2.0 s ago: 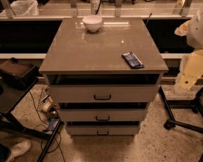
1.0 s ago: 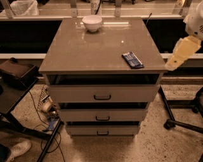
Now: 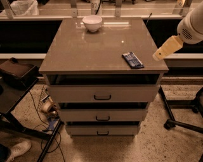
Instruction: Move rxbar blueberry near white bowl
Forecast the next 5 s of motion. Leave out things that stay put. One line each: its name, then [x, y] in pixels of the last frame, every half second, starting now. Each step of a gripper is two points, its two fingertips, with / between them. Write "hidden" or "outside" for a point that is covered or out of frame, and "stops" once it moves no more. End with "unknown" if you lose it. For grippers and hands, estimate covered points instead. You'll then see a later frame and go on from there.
blue rxbar blueberry packet: [133, 60] [133, 60] [133, 60] [133, 60] [133, 60] [133, 60] [133, 60] [133, 60] [133, 60] [134, 58] [134, 55]
robot gripper: [155, 58]/[187, 28] [146, 56]/[180, 29] [135, 55]/[171, 33] [134, 55]/[170, 37] [131, 54]/[167, 46] [130, 57]/[165, 51] [127, 61]/[162, 56] [127, 65]/[161, 58] [128, 65]/[160, 58] [134, 64]/[153, 59] [141, 63]/[145, 59]

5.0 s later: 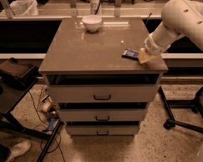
blue rxbar blueberry packet: [134, 55] [132, 54] [130, 49] [127, 55] [127, 57] stops
robot gripper: [141, 63]/[145, 59] [139, 59]/[142, 57] [136, 50]/[139, 48] [129, 25]/[132, 24] [127, 16]/[129, 15] [129, 18]/[131, 17] [132, 30]/[134, 29] [126, 41]/[148, 36] [119, 42]/[154, 35] [115, 45]/[156, 38] [113, 53]/[151, 49]

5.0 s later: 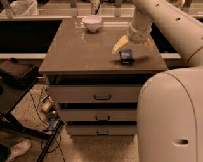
blue rxbar blueberry packet: [127, 57] [127, 57] [129, 56] [130, 55] [128, 54] [121, 36] [113, 22] [112, 15] [109, 15] [112, 20] [119, 23]
robot gripper: [113, 53]/[151, 49] [115, 58]/[146, 54] [120, 58]/[141, 56] [125, 57]/[138, 55] [124, 56]/[136, 55] [117, 38]/[129, 36] [109, 24]/[122, 21] [108, 17]/[119, 15] [105, 17]/[117, 16] [108, 21]/[119, 20] [114, 24]/[125, 22]

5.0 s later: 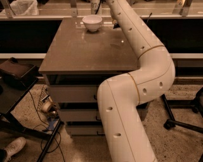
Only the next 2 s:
blue rxbar blueberry packet: [119, 23] [119, 24] [119, 25] [117, 35] [117, 35]
robot gripper: [114, 24]/[125, 22] [113, 25]/[125, 23] [113, 26]/[125, 24] [108, 26]/[131, 22] [102, 26]/[136, 19]

